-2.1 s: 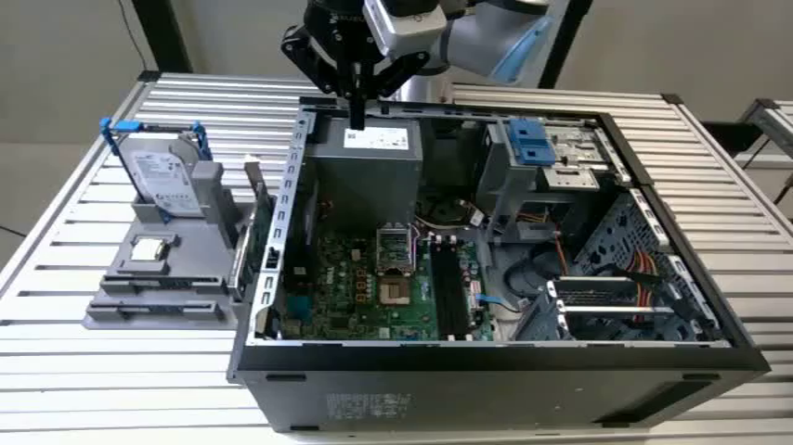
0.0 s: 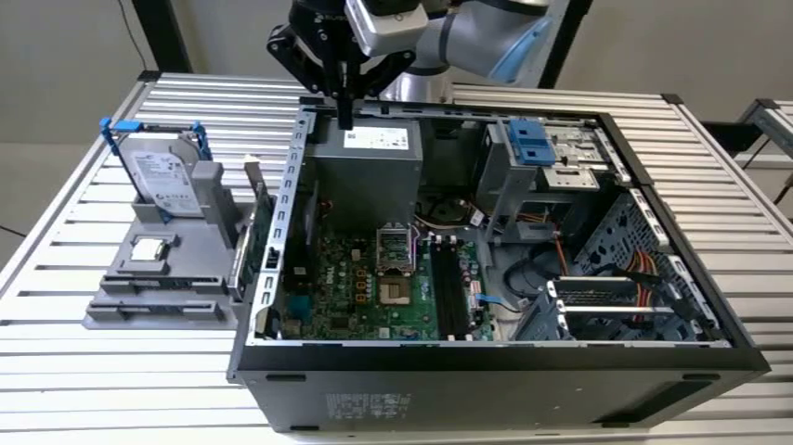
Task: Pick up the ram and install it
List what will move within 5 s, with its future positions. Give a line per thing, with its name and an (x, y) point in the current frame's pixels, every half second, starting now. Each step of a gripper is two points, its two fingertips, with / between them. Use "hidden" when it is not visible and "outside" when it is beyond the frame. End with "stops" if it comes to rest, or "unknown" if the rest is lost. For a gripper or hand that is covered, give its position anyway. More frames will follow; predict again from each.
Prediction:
gripper: (348, 125)/(348, 125) (344, 125)/(344, 125) (340, 125)/(340, 125) (335, 125)/(335, 125) (331, 124)/(331, 124) (326, 124)/(326, 124) (321, 124)/(321, 124) (317, 124)/(317, 124) (312, 124)/(312, 124) (307, 124)/(307, 124) (303, 124)/(303, 124)

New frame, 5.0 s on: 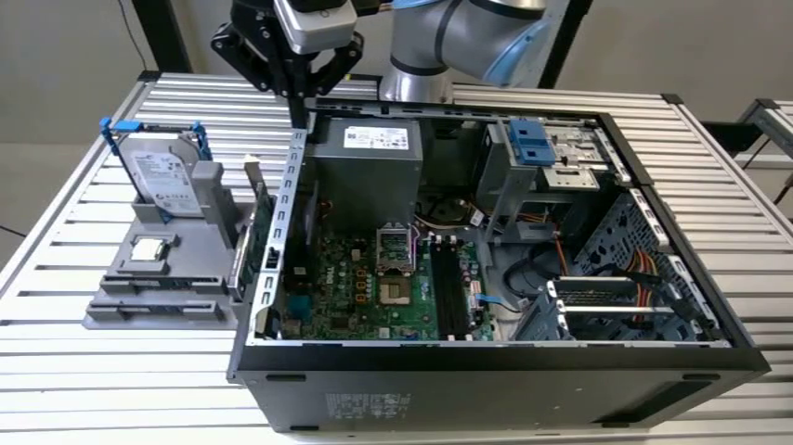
gripper: (303, 124)/(303, 124) (299, 123)/(299, 123) (295, 123)/(295, 123) (290, 123)/(290, 123) (286, 123)/(286, 123) (281, 123)/(281, 123) (276, 123)/(276, 123) (270, 123)/(270, 123) (265, 122)/(265, 122) (260, 122)/(260, 122) (255, 122)/(255, 122)

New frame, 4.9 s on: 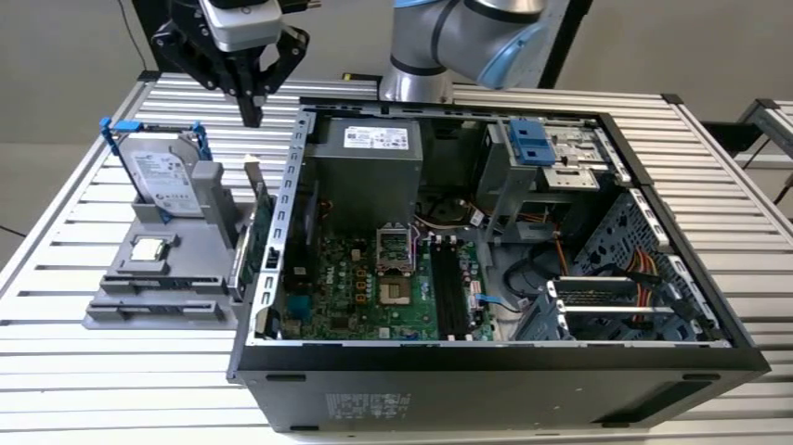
gripper: (256, 122)/(256, 122) (251, 122)/(251, 122) (245, 122)/(245, 122) (240, 122)/(240, 122) (235, 121)/(235, 121) (229, 121)/(229, 121) (225, 121)/(225, 121) (220, 121)/(220, 121) (215, 121)/(215, 121) (211, 121)/(211, 121) (206, 121)/(206, 121)

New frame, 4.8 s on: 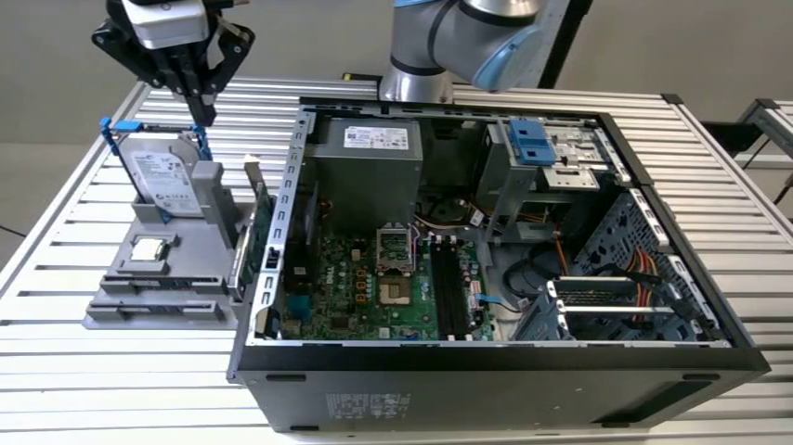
gripper: (208, 121)/(208, 121) (202, 121)/(202, 121) (196, 120)/(196, 120) (191, 120)/(191, 120) (186, 120)/(186, 120) (181, 120)/(181, 120) (177, 120)/(177, 120) (172, 121)/(172, 121) (168, 121)/(168, 121) (162, 122)/(162, 122) (158, 123)/(158, 123)

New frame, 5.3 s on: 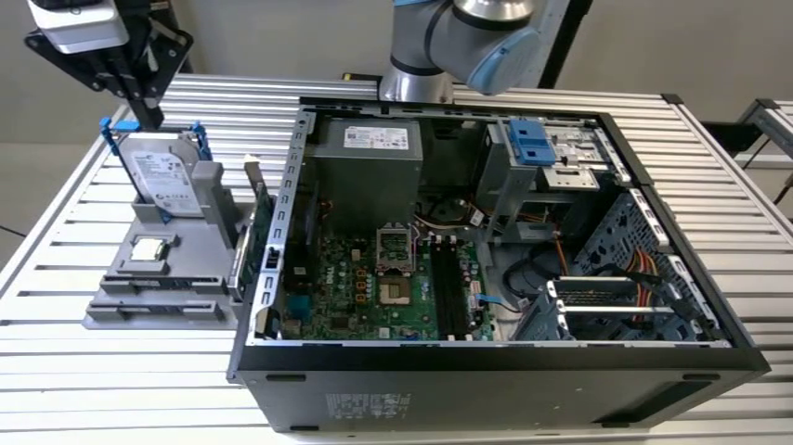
gripper: (156, 123)/(156, 123) (151, 124)/(151, 124) (147, 125)/(147, 125) (142, 126)/(142, 126) (137, 127)/(137, 127) (133, 127)/(133, 127) (129, 128)/(129, 128) (125, 128)/(125, 128) stops

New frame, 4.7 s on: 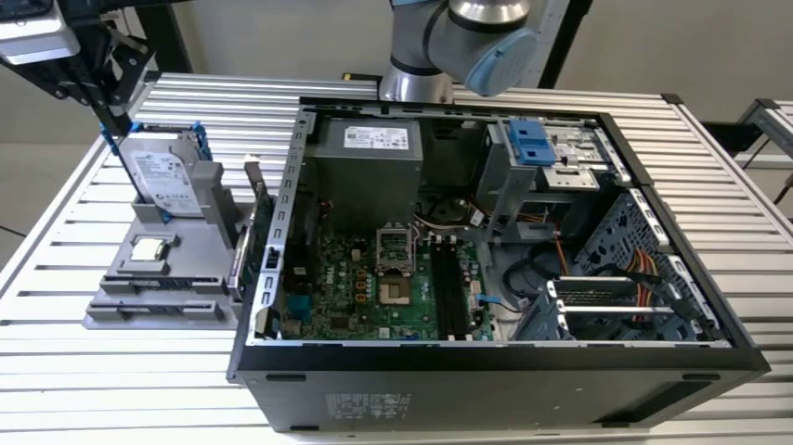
gripper: (123, 130)/(123, 130) (121, 133)/(121, 133) (119, 136)/(119, 136) (117, 139)/(117, 139) (115, 142)/(115, 142) (112, 147)/(112, 147) (110, 152)/(110, 152) (107, 157)/(107, 157) (104, 161)/(104, 161) (102, 165)/(102, 165) (100, 169)/(100, 169)

